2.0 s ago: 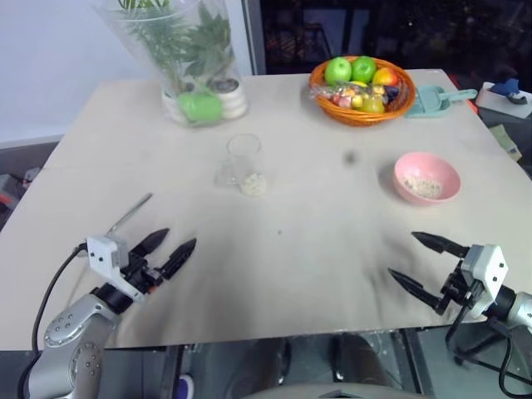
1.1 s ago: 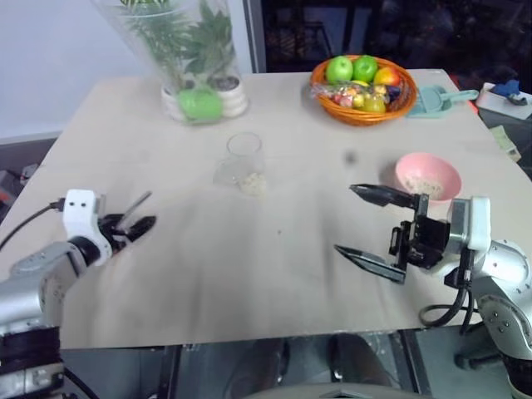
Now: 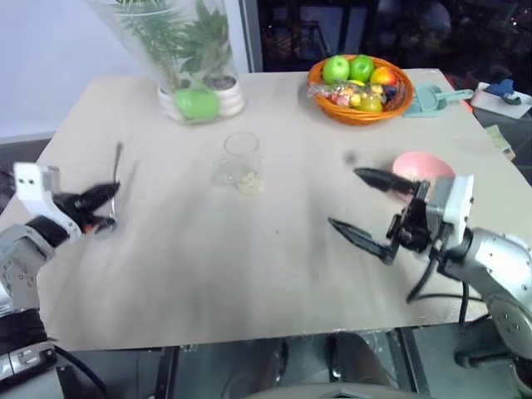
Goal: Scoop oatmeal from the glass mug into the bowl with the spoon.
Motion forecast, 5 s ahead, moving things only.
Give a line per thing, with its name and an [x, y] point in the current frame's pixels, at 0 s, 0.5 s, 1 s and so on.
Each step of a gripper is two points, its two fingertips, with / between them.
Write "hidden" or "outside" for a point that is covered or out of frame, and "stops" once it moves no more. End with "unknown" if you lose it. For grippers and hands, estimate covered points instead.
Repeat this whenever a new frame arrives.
metal spoon: [111, 191] [190, 68] [262, 73] [269, 76] [295, 47] [315, 50] [335, 54] [349, 59] [329, 75] [332, 71] [323, 65]
clear glass mug: [241, 165] [237, 164] [228, 165] [228, 165] [221, 165] [223, 165] [226, 165] [233, 173] [242, 138] [269, 128] [279, 126]
left gripper: [116, 183]/[120, 185] [196, 45]/[202, 48] [264, 66]/[269, 73] [270, 68]/[275, 76] [136, 31]/[167, 45] [159, 79]/[181, 88] [183, 128]/[195, 131] [207, 166]/[211, 165] [209, 114]/[214, 115] [241, 101]/[246, 104] [253, 103]/[258, 106]
right gripper: [353, 170]/[327, 219] [299, 53]/[270, 72] [254, 22]/[242, 29] [266, 42]/[260, 47] [322, 4]/[317, 20] [338, 12]/[334, 27] [354, 20]/[351, 34] [365, 29]/[364, 42] [337, 43]/[334, 52] [337, 39]/[335, 48] [327, 33]/[325, 43]

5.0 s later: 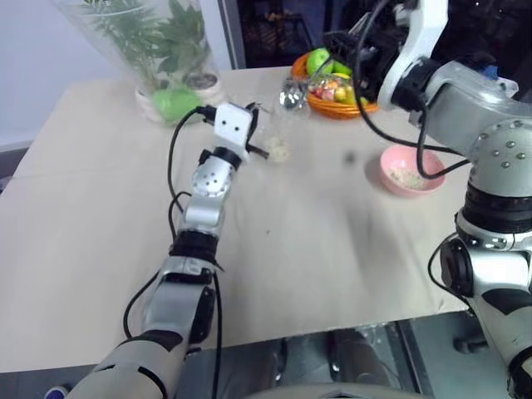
metal spoon: [323, 65] [308, 130] [331, 116] [363, 116] [372, 128] [372, 133] [374, 133] [376, 133] [375, 128] [373, 122] [372, 118]
clear glass mug: [279, 126] [293, 122] [314, 129] [342, 132] [356, 139] [359, 140] [362, 138] [364, 136] [358, 130] [352, 124] [347, 119]
left gripper: [253, 103]/[258, 106] [271, 98]/[276, 101] [290, 100]/[295, 105] [319, 103]/[324, 107] [339, 107]/[344, 111] [345, 106]/[350, 110] [346, 105]/[351, 110] [347, 105]/[352, 110] [340, 100]/[344, 105] [332, 96]/[337, 100] [327, 92]/[332, 96]
right gripper: [327, 33]/[325, 43] [306, 97]/[304, 103] [338, 92]/[335, 98] [377, 92]/[375, 99] [377, 100]/[376, 106] [372, 107]/[370, 112] [372, 108]/[370, 112] [372, 107]/[370, 111] [376, 103]/[373, 109] [380, 100]/[377, 107] [385, 99]/[382, 107]

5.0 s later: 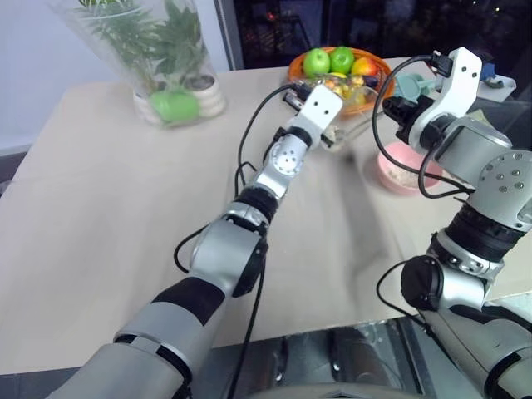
metal spoon: [372, 118] [374, 117] [377, 116] [382, 113] [379, 111] [383, 113] [409, 108] [429, 109] [451, 111] [464, 127] [433, 107]
clear glass mug: [347, 119] [350, 114] [351, 113] [352, 116] [352, 114] [357, 118] [366, 126] [362, 138] [355, 149] [347, 147] [334, 142]
left gripper: [327, 92]/[332, 96] [329, 88]/[334, 92] [331, 87]/[336, 91] [332, 90]/[338, 94] [332, 88]/[337, 92] [336, 91]/[341, 95] [343, 95]/[348, 100] [341, 106]/[346, 110] [339, 115]/[344, 119] [330, 114]/[335, 119] [316, 113]/[321, 117]
right gripper: [385, 99]/[382, 107] [387, 99]/[385, 107] [388, 96]/[386, 106] [390, 94]/[387, 103] [385, 90]/[384, 103] [388, 95]/[387, 104] [424, 89]/[425, 100] [450, 91]/[451, 103] [477, 93]/[478, 106] [492, 110]/[492, 121] [441, 86]/[440, 96]

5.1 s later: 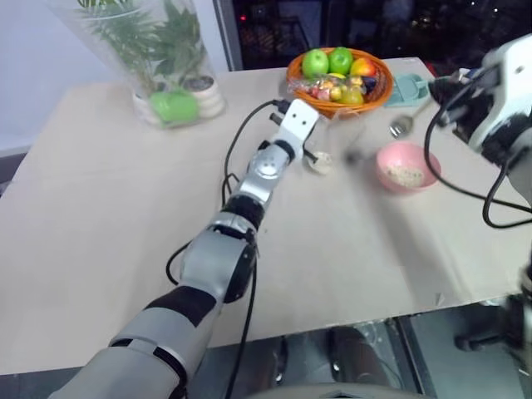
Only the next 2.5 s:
metal spoon: [427, 103] [369, 106] [328, 138] [254, 158] [241, 163] [244, 164]
clear glass mug: [332, 140] [337, 135] [316, 142] [245, 166] [232, 170] [234, 170]
left gripper: [313, 112]/[318, 116] [310, 109]/[315, 113] [289, 122]/[294, 126] [219, 154]/[225, 156] [206, 160]/[213, 163] [190, 187]/[217, 193]
right gripper: [431, 81]/[430, 91] [384, 77]/[383, 86] [323, 120]/[321, 124] [356, 185]/[337, 221] [368, 199]/[346, 236] [406, 203]/[381, 238]

